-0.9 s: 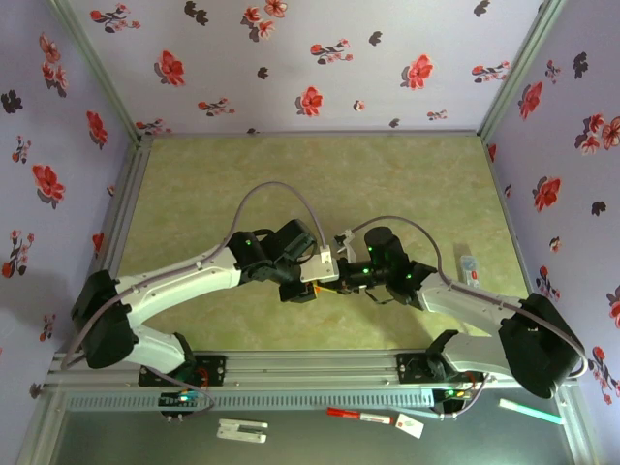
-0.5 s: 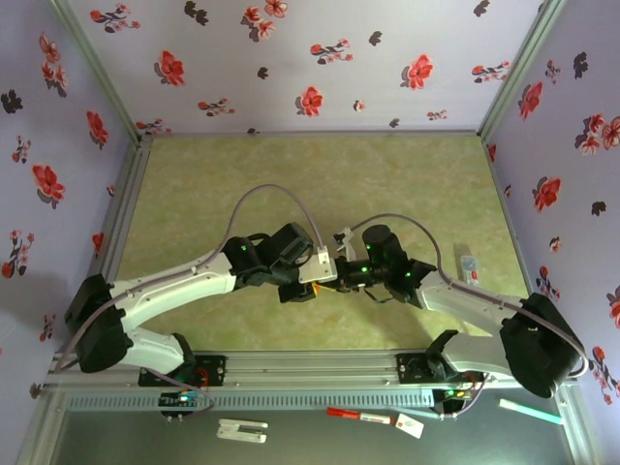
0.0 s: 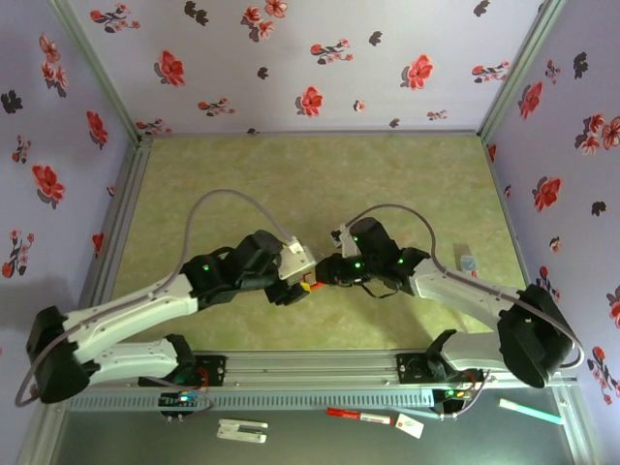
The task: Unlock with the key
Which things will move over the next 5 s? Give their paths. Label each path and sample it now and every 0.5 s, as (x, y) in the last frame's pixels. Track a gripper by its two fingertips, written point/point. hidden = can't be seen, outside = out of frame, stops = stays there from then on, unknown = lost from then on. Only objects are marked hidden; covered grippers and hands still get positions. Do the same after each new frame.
red padlock with key: (312, 281) hidden hidden hidden hidden hidden (275, 289) (277, 290) hidden hidden hidden
robot's left gripper: (294, 258)/(307, 284) (241, 244)/(270, 262) (210, 235)/(243, 234) (216, 241)/(246, 234) (216, 245)/(246, 239) (212, 250)/(243, 246) (212, 255)/(242, 253) (210, 255)/(241, 254) (205, 243)/(237, 240) (200, 238)/(233, 235) (195, 240)/(229, 238)
robot's right gripper: (314, 276)/(318, 277) (307, 257)/(313, 255) (292, 268)/(295, 262) (293, 257)/(297, 251) (280, 270)/(285, 265) (284, 275)/(289, 272) (282, 289)/(286, 284) (277, 308)/(290, 285) (281, 292)/(312, 266) (270, 311)/(295, 292) (277, 301)/(295, 289)

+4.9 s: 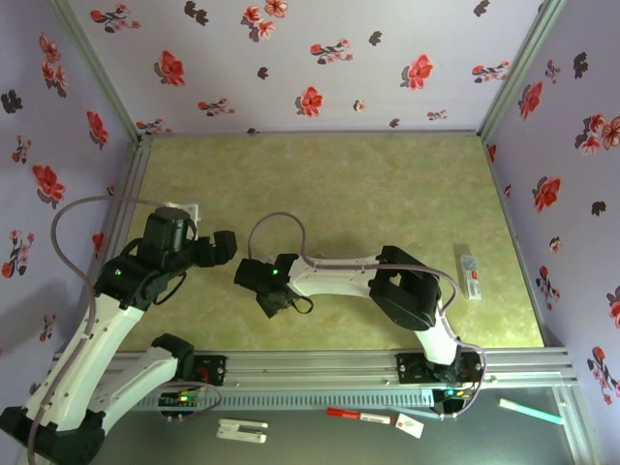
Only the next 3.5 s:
robot's left gripper: (195, 240)/(229, 238) (194, 241)/(228, 239) (195, 242)/(229, 241) (193, 242)/(227, 240) (185, 244)/(221, 238) (163, 242)/(198, 232) (170, 238)/(204, 235) (166, 211)/(200, 208)
robot's right gripper: (274, 303)/(295, 289) (282, 295)/(293, 290) (292, 279)/(304, 277) (281, 264)/(313, 264) (361, 236)/(399, 239) (428, 238)/(463, 249) (430, 227)/(463, 239) (431, 205)/(464, 216)

